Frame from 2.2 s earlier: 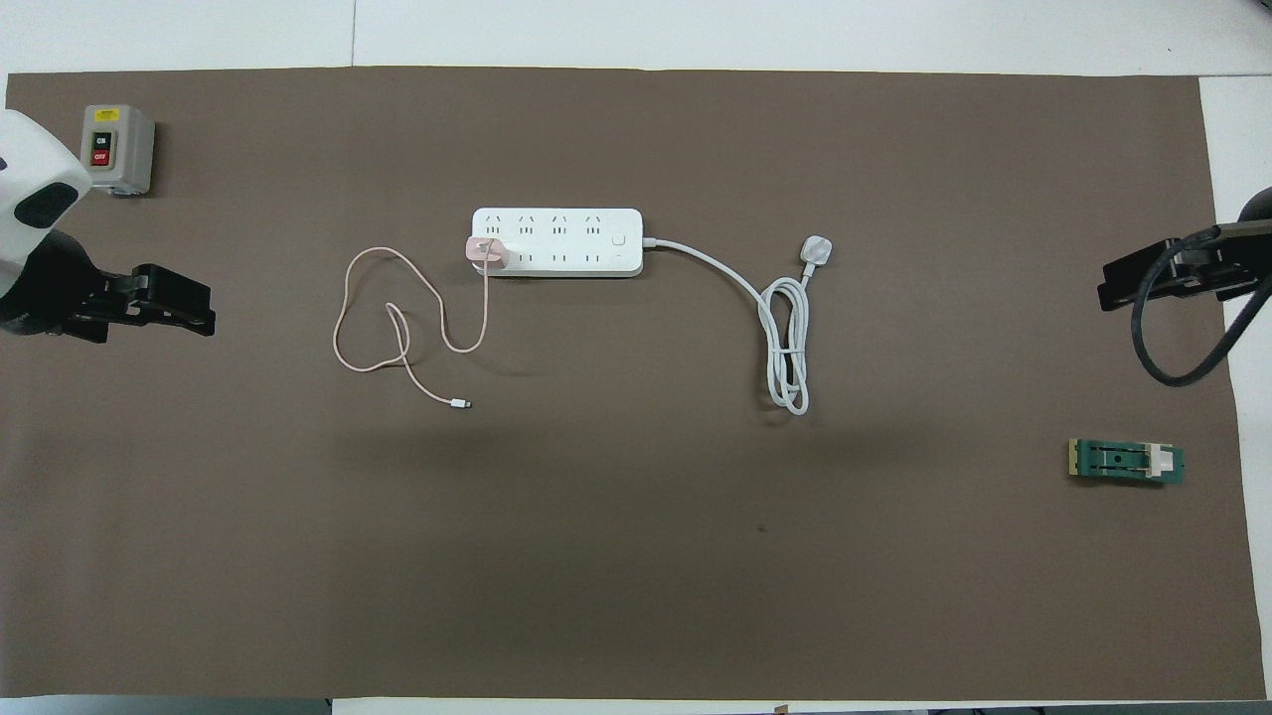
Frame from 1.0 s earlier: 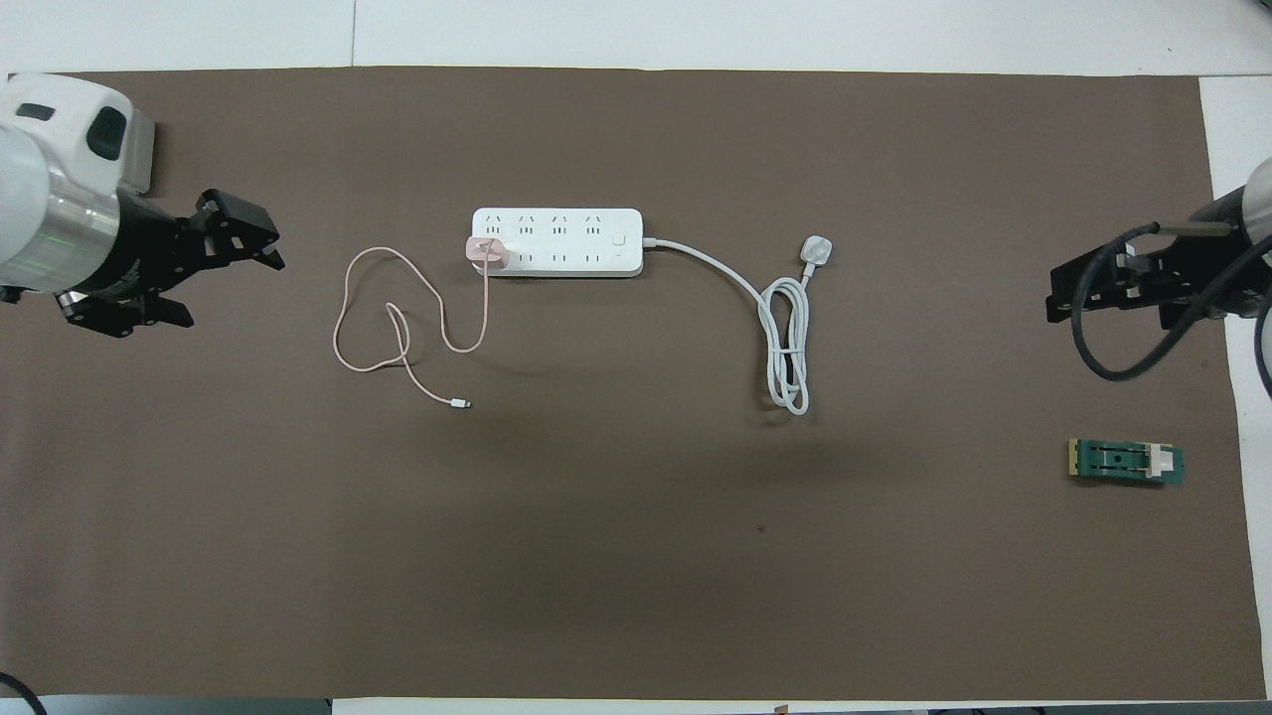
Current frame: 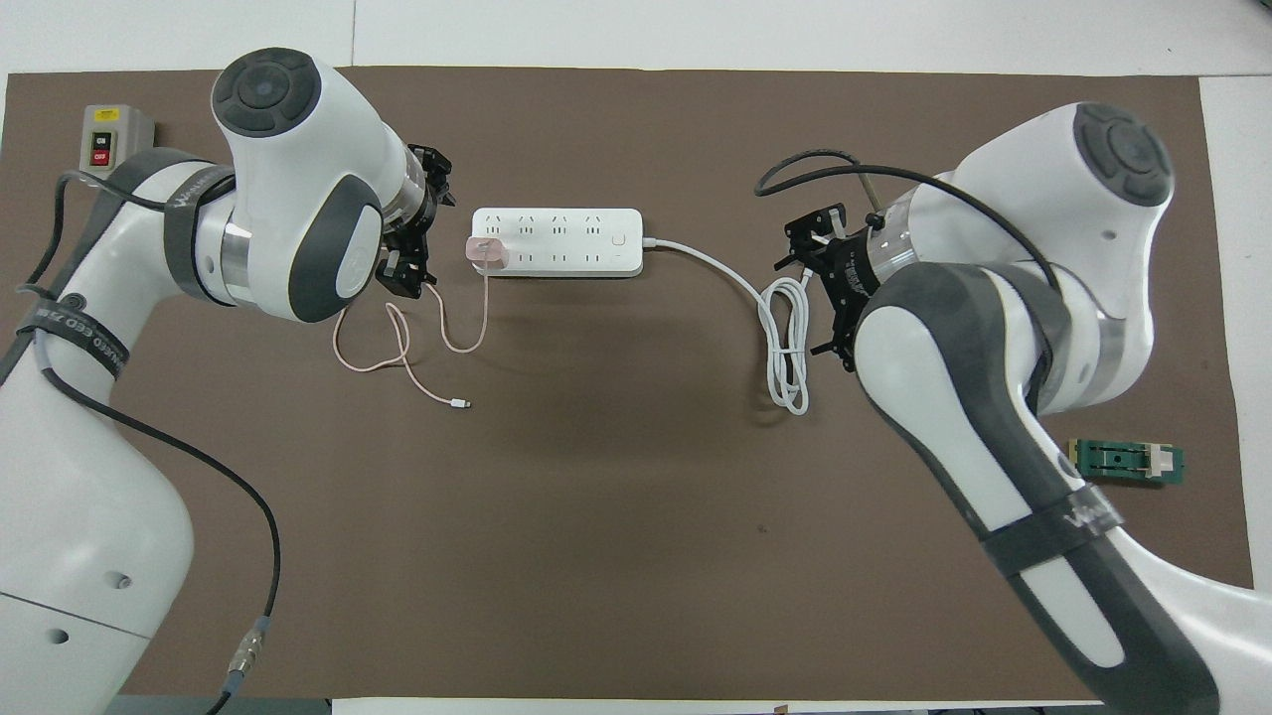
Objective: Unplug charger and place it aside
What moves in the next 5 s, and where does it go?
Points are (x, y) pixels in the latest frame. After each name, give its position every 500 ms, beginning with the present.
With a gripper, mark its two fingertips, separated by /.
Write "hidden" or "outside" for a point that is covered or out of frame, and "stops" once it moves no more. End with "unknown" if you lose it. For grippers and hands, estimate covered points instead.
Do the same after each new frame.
robot's left gripper: (443, 203)/(426, 275) (475, 210)/(465, 278) (489, 216)/(479, 283) (490, 231)/(483, 271) (488, 241)/(485, 263) (488, 241)/(485, 263) (488, 241)/(485, 263) (488, 241)/(485, 263) (488, 240)/(485, 263) (488, 240)/(485, 262) (475, 228)/(471, 251)
robot's right gripper: (821, 344)/(786, 268) (721, 336)/(709, 262) (679, 304)/(673, 233) (659, 284)/(655, 213) (649, 295)/(631, 225) (628, 296)/(618, 229) (624, 280)/(616, 213) stops

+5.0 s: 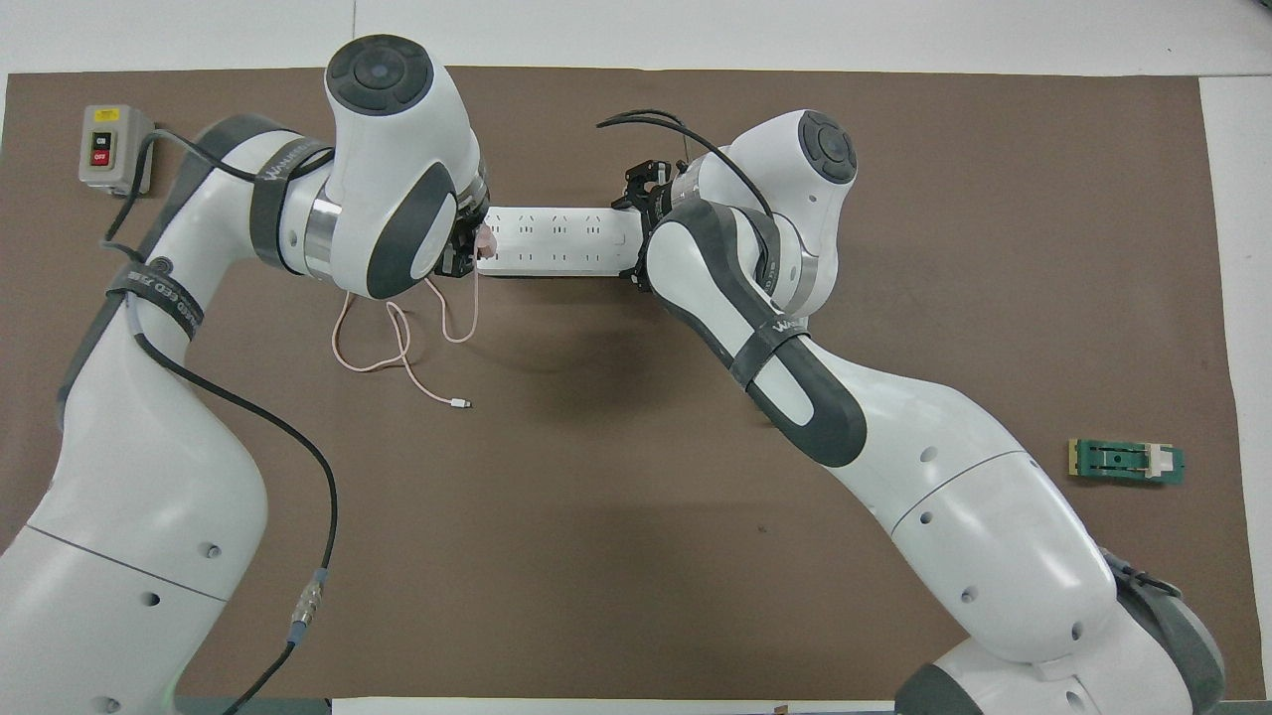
pink charger with cable: (477, 240) (455, 231) (438, 243) (405, 268) hidden hidden (268, 465) stops
robot's left gripper: (477, 229)/(473, 253) (458, 217)/(452, 241) (454, 233)/(436, 253) (401, 289)/(375, 300) (323, 416)/(295, 417) (296, 435)/(264, 434) (206, 442)/(131, 434) (112, 381)/(17, 391) (15, 346)/outside (104, 365)/outside (101, 361)/outside
robot's right gripper: (625, 272)/(618, 210) (625, 272)/(618, 210) (629, 267)/(622, 200) (733, 252)/(713, 178) (904, 274)/(838, 209) (1061, 282)/(960, 257) (1157, 304)/(1051, 305) (1179, 326)/(1073, 326) (1225, 330)/(1117, 330) (1237, 323)/(1129, 323) (1241, 323)/(1133, 323)

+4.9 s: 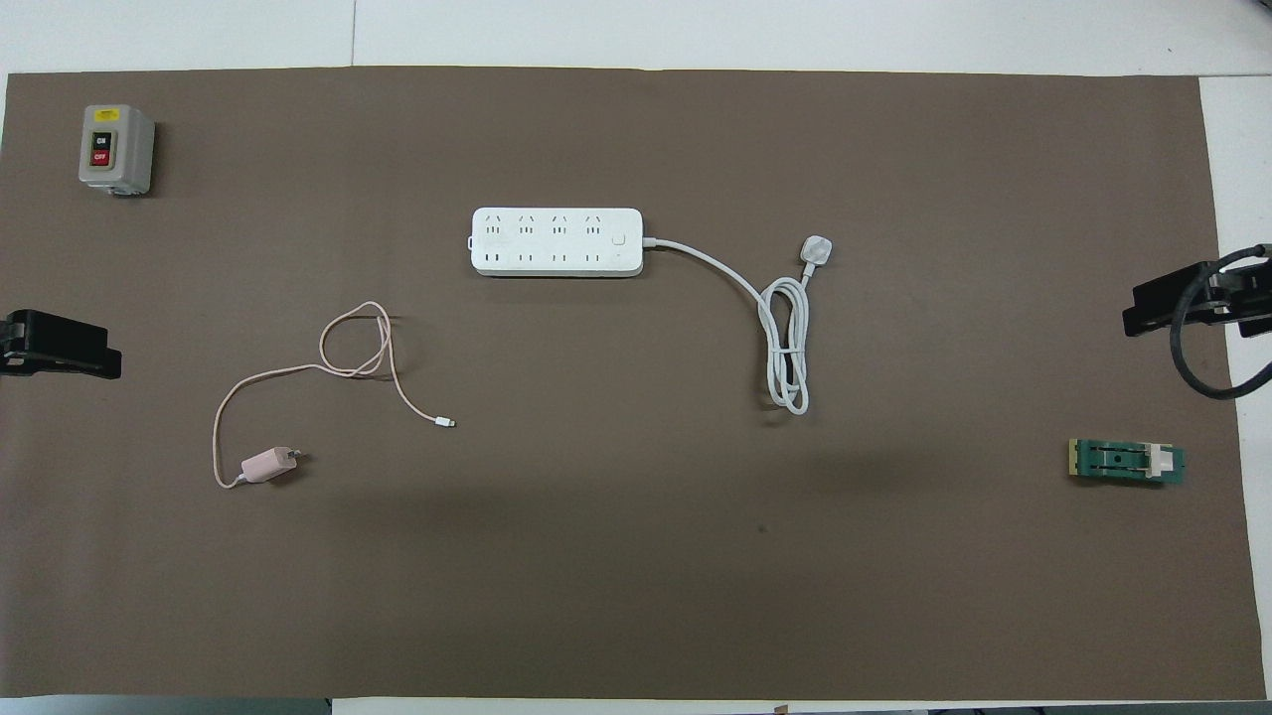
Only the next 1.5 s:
robot's left gripper: (107, 364)/outside (102, 361)/outside (186, 361)/(75, 362) (181, 358)/(71, 359)

